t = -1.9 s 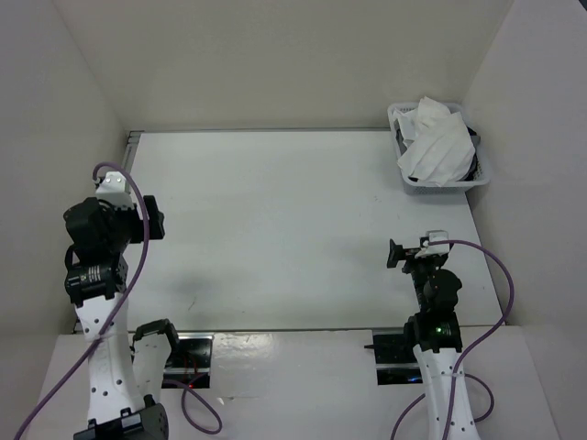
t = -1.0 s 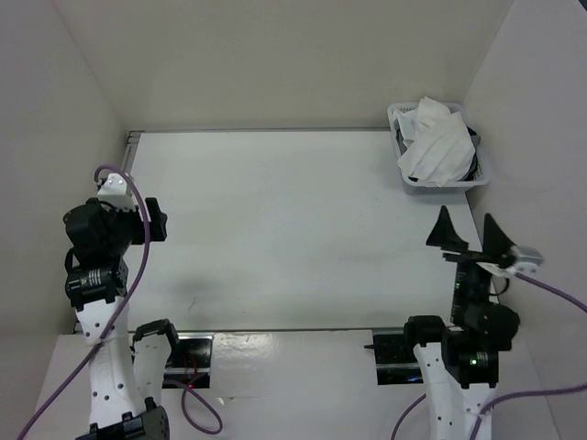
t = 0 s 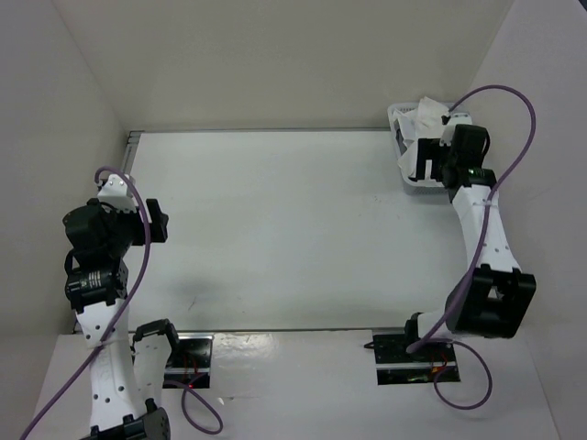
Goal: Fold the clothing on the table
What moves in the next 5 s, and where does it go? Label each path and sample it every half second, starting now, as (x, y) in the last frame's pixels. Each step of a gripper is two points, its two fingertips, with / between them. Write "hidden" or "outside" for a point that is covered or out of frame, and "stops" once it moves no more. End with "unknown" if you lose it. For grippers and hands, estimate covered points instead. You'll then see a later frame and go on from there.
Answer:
white pleated skirt: (435, 143) (435, 143) (434, 144) (431, 144) (386, 136) (317, 261) (308, 273) stops
robot's left gripper: (130, 214)/(166, 215) (131, 214)/(167, 215) (131, 215)/(167, 215) (131, 215)/(167, 215) (131, 214)/(166, 215) (131, 214)/(166, 215) (130, 215)/(165, 215) (121, 216)/(158, 214) stops
robot's right gripper: (423, 168)/(456, 168) (426, 149)/(452, 151) (419, 159)/(438, 160) (424, 156)/(424, 156) (409, 92)/(409, 92) (369, 156)/(403, 133) (341, 199)/(366, 177) (271, 253)/(283, 224) (242, 277)/(249, 247) (244, 262)/(252, 239) (254, 246)/(254, 246)

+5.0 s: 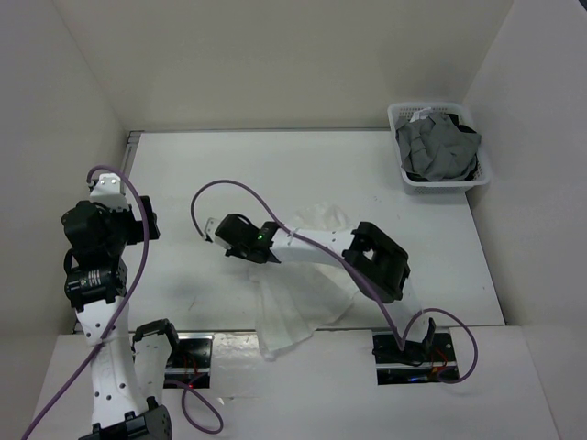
white pleated skirt: (305, 273) (304, 272) (226, 229) (326, 261) (364, 268) (380, 271) (379, 269) (378, 264) (378, 262) (378, 259) (373, 255)
robot's left gripper: (117, 216)/(154, 213) (116, 216)/(154, 213) (117, 217)/(154, 214) (117, 217)/(155, 214) (121, 216)/(158, 214) (191, 205)/(215, 213) (197, 202)/(221, 209) (147, 209)/(180, 212) stops
robot's right gripper: (254, 246)/(254, 246) (253, 229)/(253, 229) (218, 187)/(218, 187) (341, 182)/(341, 182) (364, 204)/(364, 204) (373, 197)/(373, 197) (367, 203)/(394, 187) (315, 255)/(328, 231) (321, 260)/(334, 237) (340, 244)/(356, 227) (333, 231)/(335, 228)

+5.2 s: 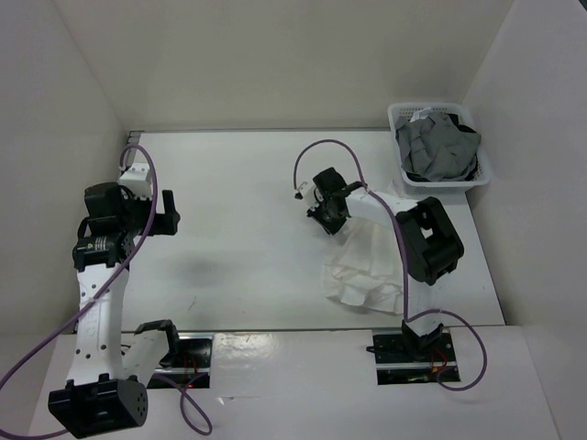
white pleated skirt: (369, 254) (338, 249) (326, 246) (317, 244) (315, 244) (315, 244) (319, 245) (315, 245) stops
robot's left gripper: (145, 213)/(178, 215) (145, 213)/(178, 215) (150, 214)/(182, 216) (215, 211)/(237, 217) (247, 224)/(263, 226) (262, 219)/(272, 218) (266, 222)/(266, 222) stops
robot's right gripper: (327, 233)/(329, 231) (289, 231)/(289, 231) (256, 221)/(268, 208) (330, 170)/(350, 159) (346, 189)/(366, 178) (347, 192)/(367, 180) (346, 191)/(366, 180) (327, 180)/(343, 172) (315, 183)/(329, 176) (308, 180)/(322, 173) (307, 179)/(321, 173)

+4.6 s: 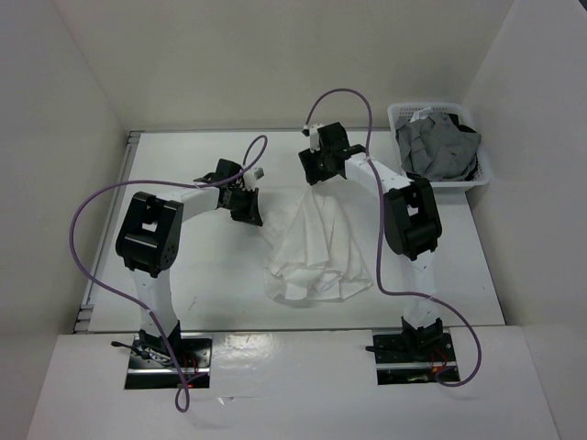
white pleated skirt: (314, 247) (314, 247) (303, 229) (285, 199) (292, 216) (297, 248) (299, 260) (302, 231) (295, 222) stops
robot's left gripper: (261, 225)/(261, 225) (262, 225)/(262, 225) (262, 225)/(262, 225) (248, 174)/(248, 174) (219, 167)/(219, 167) (209, 195)/(209, 195) (239, 212)/(239, 212) (246, 160)/(248, 161) (209, 152)/(235, 160) (156, 167)/(190, 170) (156, 203)/(187, 204)
robot's right gripper: (307, 181)/(321, 174) (307, 179)/(321, 173) (317, 179)/(317, 179) (324, 147)/(324, 147) (341, 174)/(341, 174) (339, 199)/(339, 199) (333, 211)/(333, 211) (340, 177)/(345, 173) (351, 164)/(376, 154) (285, 200)/(305, 182) (284, 207)/(304, 191)

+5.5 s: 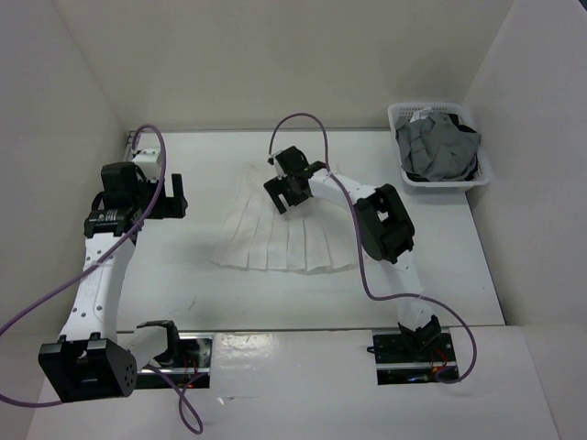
white pleated skirt: (295, 222) (293, 241) (292, 260) (291, 269) (291, 269) (291, 269) (291, 270) (292, 271) (293, 271) (292, 262) (292, 237)
robot's left gripper: (154, 202)/(186, 203) (154, 201)/(186, 202) (153, 201)/(185, 202) (187, 201)/(214, 205) (221, 206)/(232, 207) (233, 210)/(243, 212) (238, 211)/(240, 212) (239, 214)/(240, 214) (239, 214)/(239, 215) (238, 215)/(239, 215) (240, 179)/(241, 179)
robot's right gripper: (281, 211)/(302, 198) (290, 229)/(311, 215) (284, 255)/(303, 238) (304, 201)/(326, 188) (341, 193)/(357, 188) (341, 196)/(356, 190) (340, 198)/(356, 192) (333, 209)/(348, 204) (322, 209)/(334, 204) (328, 207)/(328, 207) (335, 181)/(335, 181)

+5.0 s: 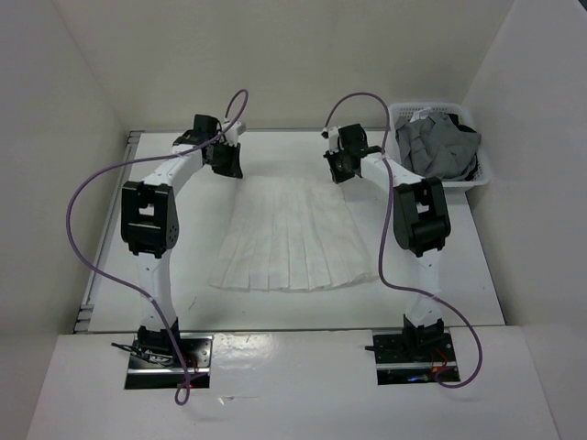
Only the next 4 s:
white pleated skirt: (292, 236) (293, 212) (288, 231) (282, 250) (277, 267) (277, 267) (277, 267) (278, 261) (282, 240)
robot's left gripper: (240, 176)/(241, 176) (244, 153)/(245, 153) (237, 173)/(238, 174) (218, 222)/(224, 230) (200, 230)/(210, 240) (165, 198)/(189, 202) (134, 218)/(158, 213) stops
robot's right gripper: (335, 178)/(335, 178) (341, 159)/(341, 159) (345, 164)/(345, 164) (357, 228)/(363, 216) (340, 234)/(350, 213) (285, 269)/(288, 245) (273, 276)/(275, 252) (269, 274)/(269, 255) (267, 247)/(267, 247)

